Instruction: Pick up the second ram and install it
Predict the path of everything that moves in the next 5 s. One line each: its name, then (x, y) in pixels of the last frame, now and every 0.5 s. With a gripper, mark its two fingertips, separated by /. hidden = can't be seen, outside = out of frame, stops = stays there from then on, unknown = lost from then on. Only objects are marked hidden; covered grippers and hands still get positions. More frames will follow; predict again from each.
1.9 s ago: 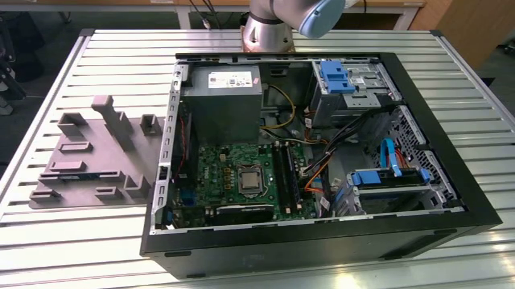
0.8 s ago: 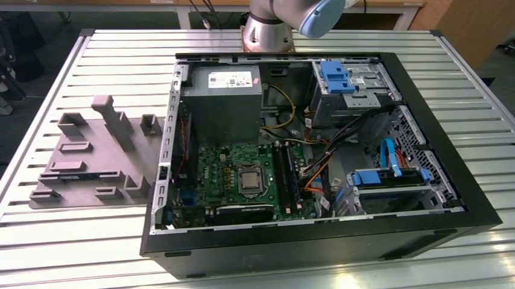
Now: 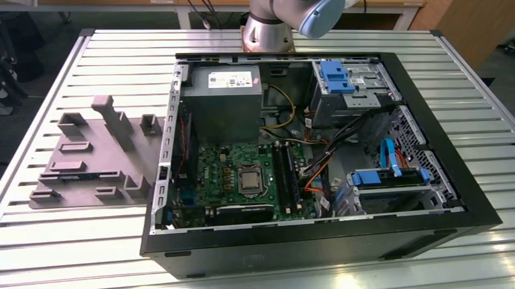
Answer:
gripper: (26, 114)/(24, 119) (29, 117)/(26, 125) (32, 120)/(29, 129) (36, 123)/(31, 134) (39, 127)/(35, 138) (42, 130)/(38, 142) (44, 133)/(40, 144) (46, 135)/(42, 146) (48, 136)/(44, 148) (50, 139)/(46, 150) (52, 143)/(49, 154)

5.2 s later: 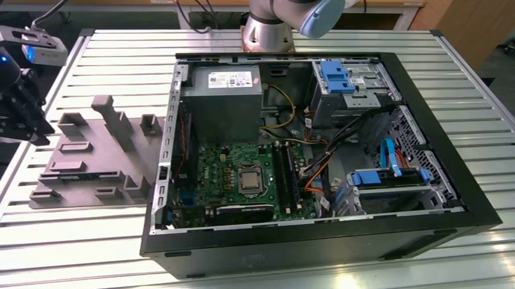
gripper: (54, 145)/(50, 156) (56, 149)/(53, 161) (59, 158)/(56, 169) (63, 161)/(59, 172) (63, 161)/(59, 172) (63, 161)/(59, 172) (63, 161)/(59, 172) (63, 161)/(60, 172) (65, 162)/(61, 174) (68, 165)/(64, 176) (69, 167)/(65, 178)

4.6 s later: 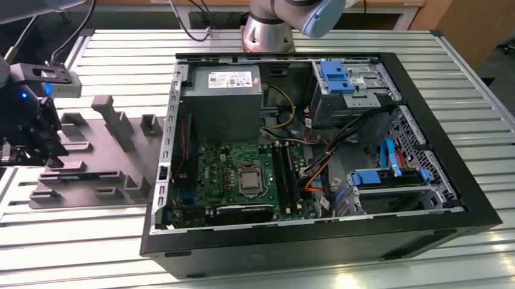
gripper: (68, 165)/(64, 176) (70, 167)/(65, 179) (71, 168)/(66, 182) (73, 170)/(68, 185) (74, 172)/(69, 186) (74, 172)/(69, 186) (76, 172)/(71, 186) (78, 174)/(74, 188) (81, 175)/(77, 189) stops

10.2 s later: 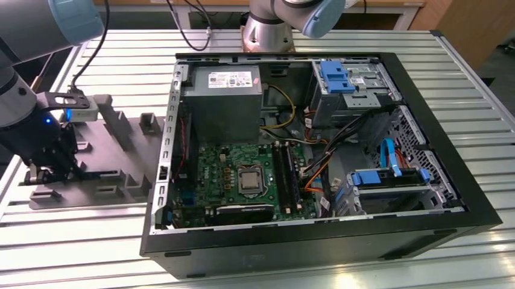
RAM stick: (80, 175) (80, 175) (80, 175) (79, 175) (78, 174) (76, 173) (74, 171) (72, 168) stops
gripper: (84, 186)/(84, 188) (84, 186)/(84, 188) (84, 186)/(84, 188) (84, 185)/(83, 187) (83, 184)/(82, 186) (81, 183)/(80, 185) (79, 181)/(78, 183) (76, 179)/(75, 181) stops

